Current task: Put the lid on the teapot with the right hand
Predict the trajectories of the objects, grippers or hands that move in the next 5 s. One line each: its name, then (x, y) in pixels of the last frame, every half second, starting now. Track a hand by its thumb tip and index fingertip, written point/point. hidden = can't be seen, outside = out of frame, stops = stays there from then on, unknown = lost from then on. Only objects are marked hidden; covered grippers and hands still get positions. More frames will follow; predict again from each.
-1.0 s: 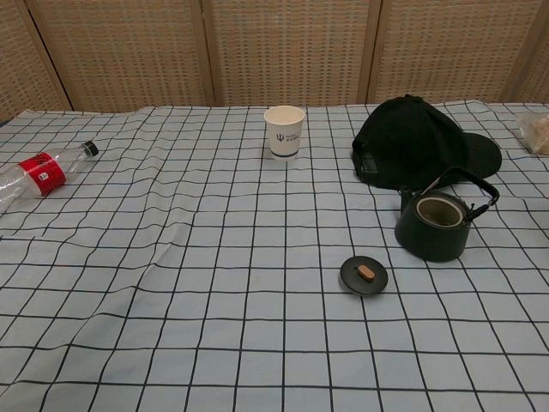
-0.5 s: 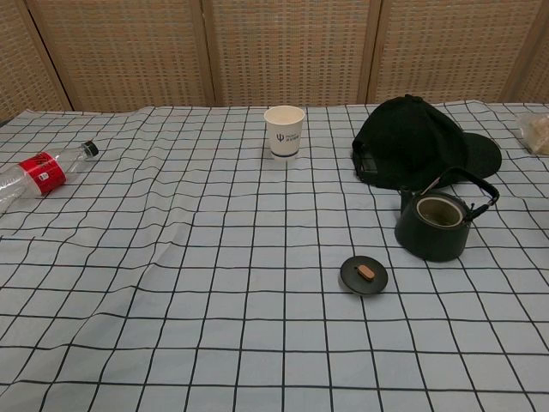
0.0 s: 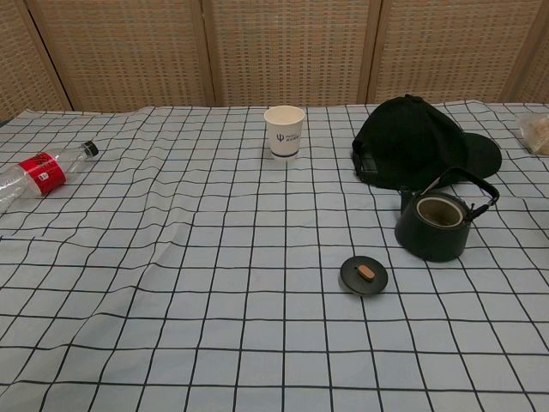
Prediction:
black teapot lid with wooden knob: (364, 276) (364, 276) (364, 276) (364, 276) (364, 276) (364, 276) (365, 274) (366, 271) (367, 269) (371, 265) (368, 256)
right robot hand: outside outside (498, 270)/(447, 186) (419, 287)/(375, 211) (377, 297)/(340, 231) (356, 302)/(324, 247) (355, 300)/(328, 254) (362, 297)/(338, 257) (363, 293)/(341, 252) (377, 288)/(354, 250) (373, 279)/(351, 241)

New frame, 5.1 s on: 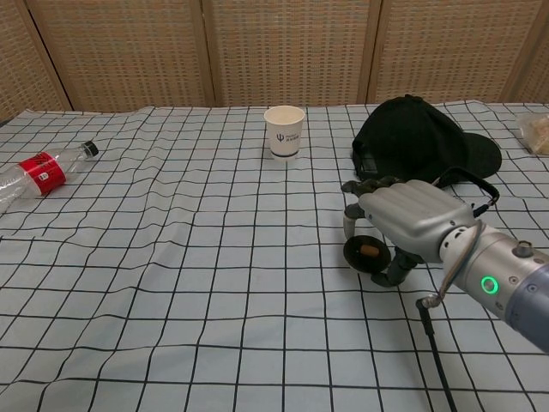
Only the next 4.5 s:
black teapot lid with wooden knob: (367, 254) (385, 212) (413, 190) (432, 197) (444, 201) (441, 209) stops
right robot hand: (372, 277)/(350, 239) (388, 235)/(368, 196) (415, 212)/(397, 175) (437, 219)/(416, 182) (450, 222)/(425, 182) (448, 225)/(417, 175) (468, 223)/(429, 190) (465, 237)/(427, 205) (474, 236)/(436, 188) (491, 229)/(451, 156)

